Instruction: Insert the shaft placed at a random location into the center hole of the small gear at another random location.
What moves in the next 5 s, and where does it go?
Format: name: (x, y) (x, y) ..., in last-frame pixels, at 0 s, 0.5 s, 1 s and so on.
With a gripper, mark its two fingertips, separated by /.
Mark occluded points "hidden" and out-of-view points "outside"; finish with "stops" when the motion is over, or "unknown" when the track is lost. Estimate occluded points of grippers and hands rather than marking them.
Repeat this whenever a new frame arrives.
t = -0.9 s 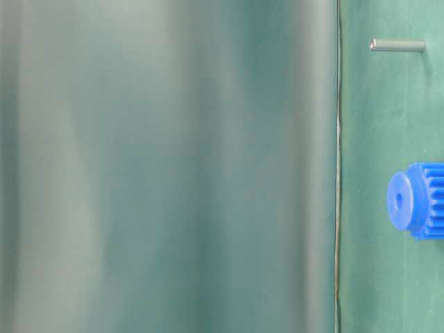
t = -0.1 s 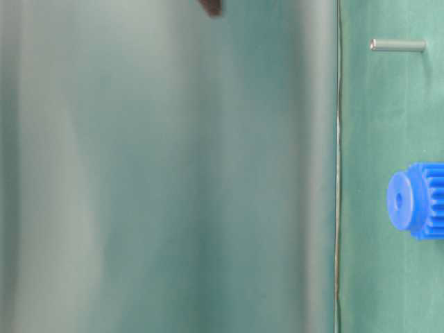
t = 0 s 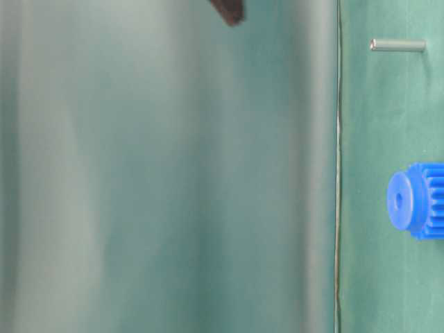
silver metal shaft: (398, 45) (398, 45) (397, 46) (396, 48) (383, 56) (337, 54) (334, 98) (340, 161) (348, 203) (362, 205) (369, 205)
black robot gripper: (237, 23)/(231, 21) (342, 47)/(325, 42) (381, 56)/(363, 49) (377, 58)/(367, 53) (362, 64)/(358, 61) (317, 63)/(314, 60) (314, 107)/(311, 103) (317, 171)/(315, 166) (324, 213)/(322, 208) (337, 216)/(335, 210) (344, 216)/(341, 210)

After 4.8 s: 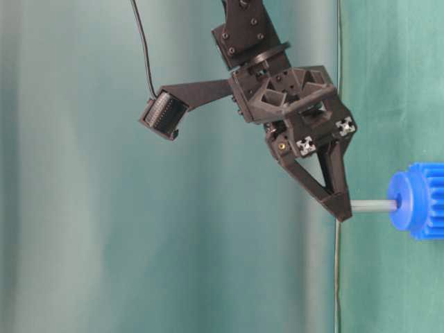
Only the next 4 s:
silver metal shaft: (370, 206) (367, 203) (364, 201) (360, 203) (356, 205) (392, 202) (416, 200) stops
black robot gripper: (345, 217)/(343, 212) (342, 214)/(339, 209) (339, 212)/(336, 206) (335, 214)/(332, 209) (331, 216)/(328, 211) (368, 213)/(364, 207) (392, 210)/(389, 204) (387, 212)/(380, 205) (375, 218)/(361, 207)

